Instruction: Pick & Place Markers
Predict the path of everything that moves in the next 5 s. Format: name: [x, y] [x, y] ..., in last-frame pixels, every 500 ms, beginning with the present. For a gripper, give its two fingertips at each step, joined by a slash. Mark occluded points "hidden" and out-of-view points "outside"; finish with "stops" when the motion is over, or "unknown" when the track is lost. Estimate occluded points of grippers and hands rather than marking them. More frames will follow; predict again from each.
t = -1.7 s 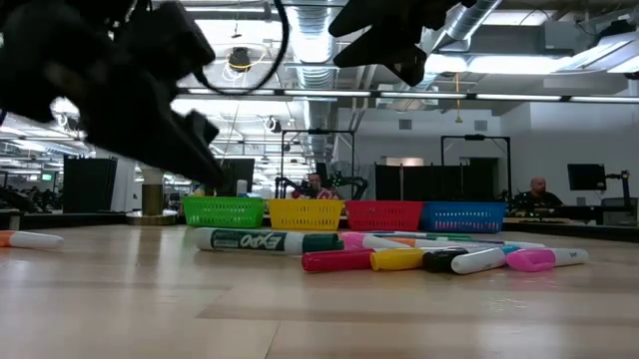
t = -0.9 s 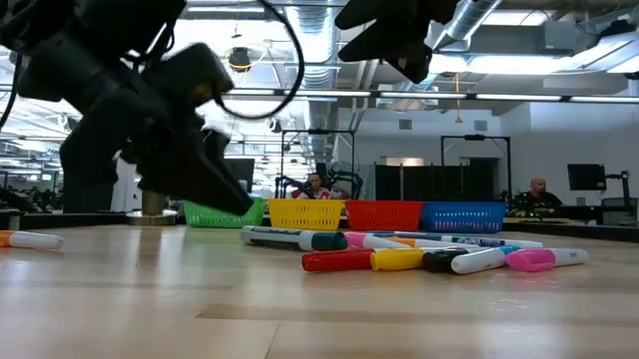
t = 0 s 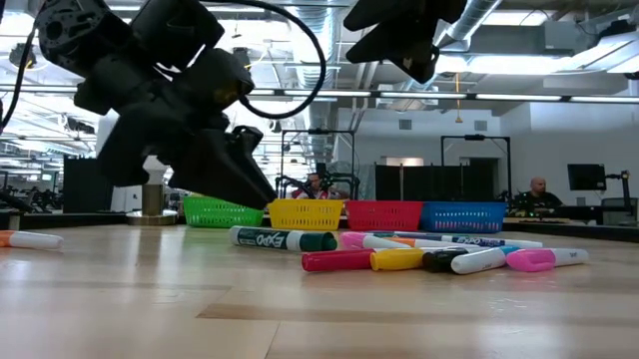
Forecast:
thick green Expo marker: [284, 240] [286, 240] [274, 238] [263, 177] [252, 102] [237, 44] [227, 40] [228, 109] [230, 156] [225, 194] hidden
robot's left gripper: [273, 201]/[263, 204] [262, 254]/[250, 261] [249, 260]/[243, 260] [239, 209]/[230, 203] [233, 96]/[226, 87] outside [225, 50]/[229, 47] [228, 116]/[233, 118] [217, 162]/[220, 165] [215, 170]/[219, 174] [223, 166]/[229, 171]
robot's right gripper: [350, 31]/[351, 59] [346, 40]/[348, 65] [345, 42]/[347, 66] [344, 42]/[346, 66] [341, 43]/[346, 67] [334, 50]/[341, 71] [325, 80]/[334, 91] [336, 123]/[344, 128] [359, 150]/[367, 153] [365, 163]/[372, 165] [364, 162]/[372, 165]

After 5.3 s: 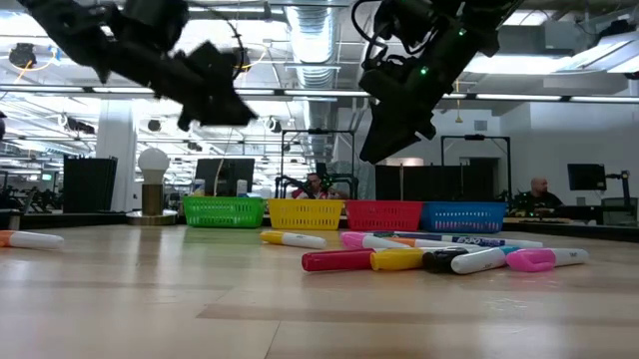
robot's left gripper: [251, 123]/[257, 118] [239, 62]/[237, 42] outside outside outside outside outside outside outside outside outside
robot's right gripper: [362, 160]/[370, 163] [365, 144]/[371, 155] [380, 82]/[391, 104] [387, 50]/[392, 76] [410, 128]/[416, 138] [397, 91]/[403, 104] [485, 131]/[481, 141] [595, 257]/[568, 255] [497, 149]/[481, 168] outside [367, 115]/[366, 121]

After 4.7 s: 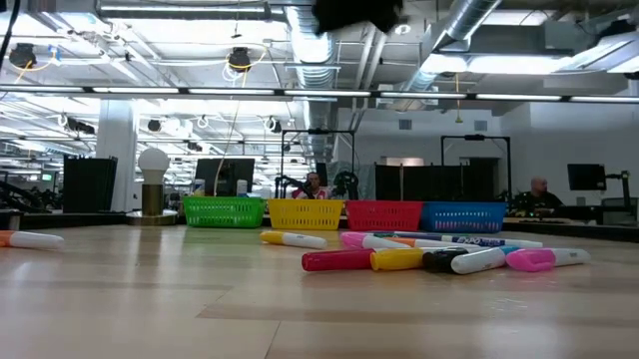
robot's left gripper: outside outside outside outside outside outside outside [279, 3]/outside [213, 27]/[212, 8] outside outside
robot's right gripper: [319, 17]/[320, 35] [342, 164]/[345, 165] [368, 151]/[369, 151] [382, 191]/[384, 192] [399, 117]/[390, 126] [485, 109]/[463, 122] [486, 97]/[468, 106] [454, 105]/[452, 112] [436, 139]/[437, 147] [435, 138]/[437, 148] [493, 163]/[495, 174]

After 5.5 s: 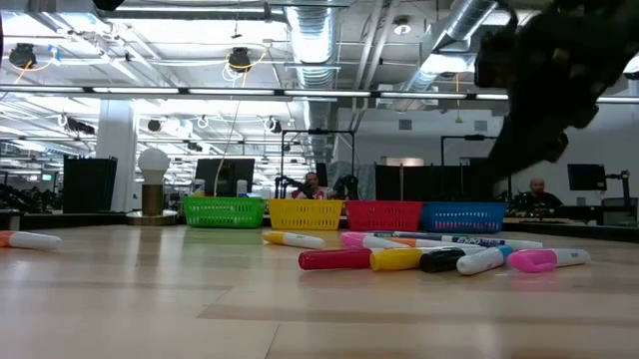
thin blue Expo marker: [469, 240] [469, 240] [469, 240] [464, 185] [425, 121] [377, 88] [375, 162] [379, 195] hidden hidden hidden
robot's right gripper: [488, 171]/[488, 181] [485, 231]/[487, 233] [496, 263]/[498, 260] [507, 225]/[507, 226] [421, 92]/[421, 94] [384, 98]/[384, 99] [385, 174]/[386, 174] [389, 201]/[391, 200] [391, 183]/[394, 183] [395, 138]/[396, 143] [437, 192]/[433, 196]

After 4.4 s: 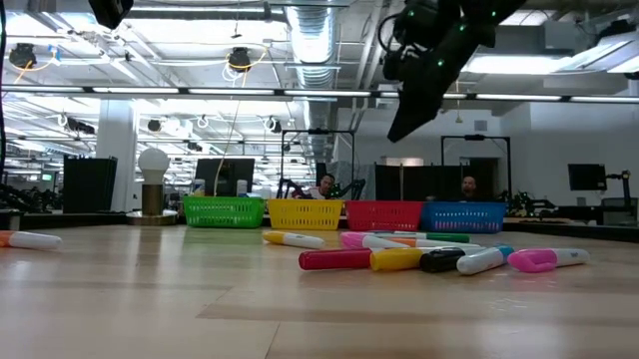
thin green Expo marker: [413, 236] [415, 237] [418, 237] [411, 221] [400, 194] [375, 148] [377, 132] hidden hidden hidden hidden
robot's right gripper: [389, 139]/[391, 142] [426, 175]/[422, 180] [458, 237]/[453, 240] [462, 257]/[459, 257] [468, 233]/[466, 234] [391, 141]/[391, 143] [400, 147]/[401, 146] [400, 177]/[401, 177] [400, 195]/[402, 194] [401, 162]/[404, 164] [416, 82]/[413, 94]

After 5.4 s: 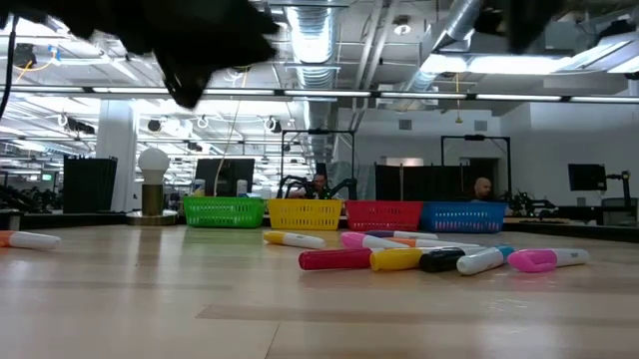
thin red Expo marker: [390, 256] [390, 256] [390, 256] [390, 256] [390, 256] [390, 256] [389, 256] [390, 219] [394, 125] [399, 36] [399, 31]
black-capped white marker: [459, 259] [459, 259] [459, 259] [459, 259] [459, 259] [459, 259] [517, 267] [556, 273] [567, 273] [577, 274] [577, 274]
teal-capped white marker: [486, 259] [486, 259] [486, 259] [486, 259] [486, 259] [486, 259] [550, 266] [589, 269] [591, 267] stops
pink-capped white marker: [547, 259] [547, 259] [547, 259] [547, 259] [547, 259] [547, 259] [578, 261] [598, 262] stops
robot's left gripper: [279, 53]/[277, 32] [343, 127]/[348, 119] [340, 224]/[342, 226] [339, 217]/[343, 220] [337, 229]/[348, 230] [328, 264]/[339, 270] [328, 282]/[331, 284] [331, 244]/[334, 243] [358, 80]/[360, 74] [356, 39]/[358, 31] [357, 36]/[359, 28]
robot's right gripper: [532, 30]/[516, 53] [582, 29]/[563, 52] [573, 30]/[556, 53] [587, 23]/[570, 48] [597, 19]/[577, 45] [580, 26]/[563, 49] [575, 26]/[559, 49] [555, 11]/[541, 37] outside/[471, 21] outside/[447, 33] [455, 17]/[445, 48]

